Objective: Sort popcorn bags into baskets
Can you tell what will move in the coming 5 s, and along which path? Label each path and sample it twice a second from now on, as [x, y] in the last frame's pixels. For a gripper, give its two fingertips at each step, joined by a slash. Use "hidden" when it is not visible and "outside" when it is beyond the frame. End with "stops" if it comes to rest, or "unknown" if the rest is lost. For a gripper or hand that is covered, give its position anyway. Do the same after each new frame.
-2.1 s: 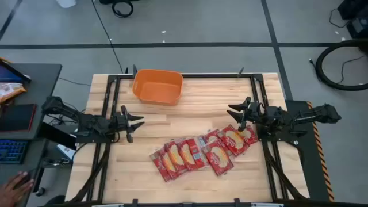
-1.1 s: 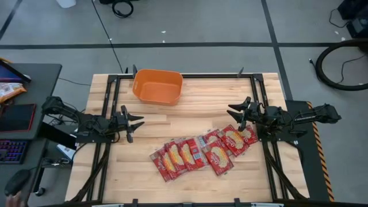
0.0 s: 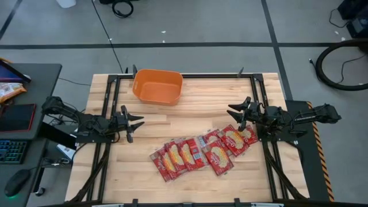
red popcorn bag: [233, 140] [233, 140] [233, 140] [233, 140] [233, 140] [233, 140] [233, 140] [233, 140] [233, 140] [233, 140] [225, 137]
robot's left gripper: [144, 118]/[145, 122] [144, 118]/[145, 122] [143, 115]/[144, 119] [141, 124]/[139, 129] [140, 117]/[139, 122] [136, 110]/[136, 114] stops
robot's right gripper: [226, 110]/[228, 105] [226, 110]/[228, 105] [227, 109]/[229, 104] [231, 102]/[232, 98] [219, 109]/[221, 104] [219, 123]/[220, 118] [228, 142]/[230, 135] [234, 160]/[236, 152] [237, 163]/[238, 155] [235, 157]/[238, 149] [238, 152]/[239, 148]

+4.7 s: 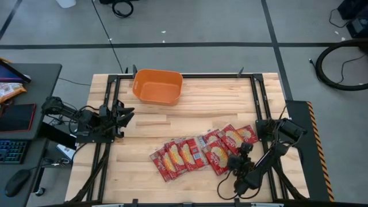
red popcorn bag: [232, 140] [220, 136] [208, 132] [182, 114] [161, 99] [160, 90] [162, 91] stops
robot's left gripper: [134, 108]/[134, 113] [135, 109]/[135, 113] [136, 109]/[135, 114] [138, 116]/[137, 120] [139, 122]/[138, 126] [139, 119]/[138, 123] stops
robot's right gripper: [236, 155]/[239, 147] [240, 150]/[240, 149] [220, 141]/[220, 141] [191, 120]/[191, 119] [168, 102]/[168, 101] [169, 88]/[169, 87] [171, 92]/[171, 87] [167, 104]/[166, 99] [177, 95]/[177, 90] [176, 100]/[176, 95] [179, 142]/[178, 136]

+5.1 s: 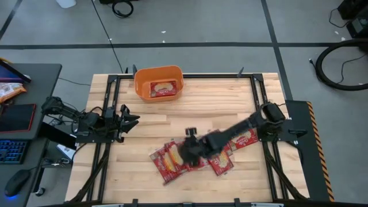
red popcorn bag: [217, 158] [217, 158] [218, 158] [218, 158] [218, 159] [212, 160] [202, 161] [193, 144] [184, 123] [175, 102] [163, 90]
robot's right gripper: [184, 149]/[183, 143] [207, 166]/[208, 159] [209, 170]/[210, 164] [213, 169]/[215, 163] [217, 168]/[217, 167] [211, 173]/[211, 173] [203, 173]/[203, 173] [190, 160]/[190, 160] [183, 132]/[183, 132] [175, 108]/[175, 108] [161, 92]/[161, 92]

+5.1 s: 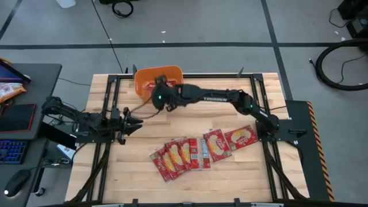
red popcorn bag: [172, 160] [172, 160] [172, 160] [172, 160] [172, 160] [172, 160] [172, 160] [172, 160] [172, 160] [172, 160] [169, 149]
robot's left gripper: [143, 121]/[143, 125] [144, 122]/[143, 126] [144, 125]/[143, 129] [150, 131]/[149, 136] [155, 134]/[154, 138] [162, 153]/[159, 158] [174, 153]/[174, 158] [170, 157]/[168, 167] [169, 161]/[165, 167] [168, 158]/[166, 162] [159, 149]/[158, 150]
robot's right gripper: [160, 90]/[160, 90] [161, 79]/[161, 78] [171, 95]/[170, 91] [184, 122]/[183, 117] [187, 143]/[186, 138] [197, 148]/[196, 143] [207, 149]/[207, 145] [213, 145]/[213, 141] stops

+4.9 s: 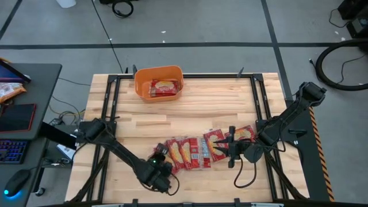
red popcorn bag: [170, 156] [163, 120] [157, 90] [156, 88] stops
red popcorn bag: [165, 164] [165, 164] [165, 164] [165, 164] [165, 164] [165, 164] [167, 162] [164, 149] [162, 114] [162, 98] [161, 91]
red popcorn bag: [179, 153] [180, 148] [180, 143] [180, 143] [180, 143] [180, 143] [180, 143] [180, 139] [180, 129] stops
robot's left gripper: [163, 154]/[162, 155] [156, 119]/[156, 120] [152, 91]/[152, 92] [153, 92]/[155, 97] [168, 135]/[167, 142] [165, 164]/[161, 172] [161, 161]/[158, 166] [156, 154]/[156, 154] [156, 111]/[156, 112] [156, 86]/[157, 88] [171, 108]/[173, 114]

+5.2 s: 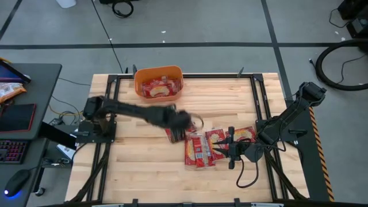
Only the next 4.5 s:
red popcorn bag: [180, 128] [180, 128] [181, 128] [181, 126] [176, 125] [171, 101] [159, 85] [153, 83] stops
robot's left gripper: [179, 120]/[181, 127] [178, 135]/[178, 142] [177, 133]/[178, 140] [174, 133]/[175, 136] [169, 129]/[169, 130] [163, 108]/[164, 109] [152, 90]/[152, 90] [166, 103]/[167, 109] [182, 138]/[180, 145] [197, 147]/[194, 151]

